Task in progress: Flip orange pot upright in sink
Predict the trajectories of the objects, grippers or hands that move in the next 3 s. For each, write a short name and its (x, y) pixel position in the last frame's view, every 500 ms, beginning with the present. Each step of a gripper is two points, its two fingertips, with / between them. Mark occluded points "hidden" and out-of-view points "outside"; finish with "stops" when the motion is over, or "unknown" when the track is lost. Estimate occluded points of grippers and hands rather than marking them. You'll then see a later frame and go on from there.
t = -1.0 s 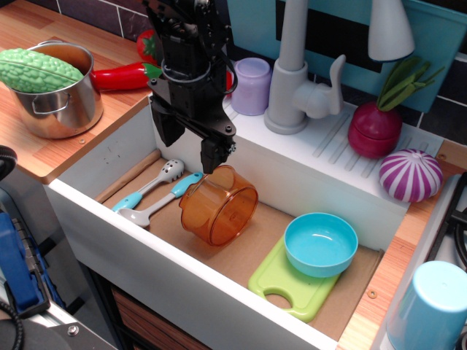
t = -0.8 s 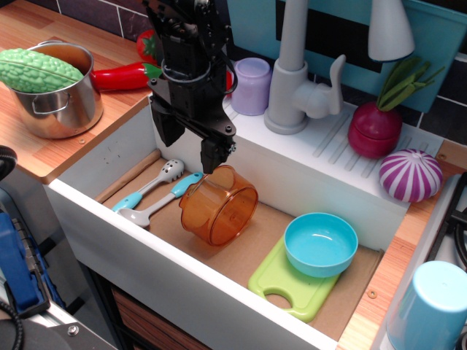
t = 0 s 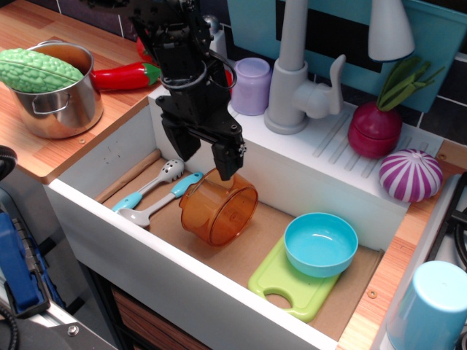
translucent orange pot: (218, 206) (225, 205) (236, 205) (237, 202) (240, 206) (226, 213) (214, 219)
black robot gripper: (186, 160)/(226, 179) (203, 179)/(239, 193) (228, 196)/(258, 205) (238, 206)/(251, 210) (234, 203)/(246, 209) (221, 204)/(234, 215) (210, 211)/(225, 226)

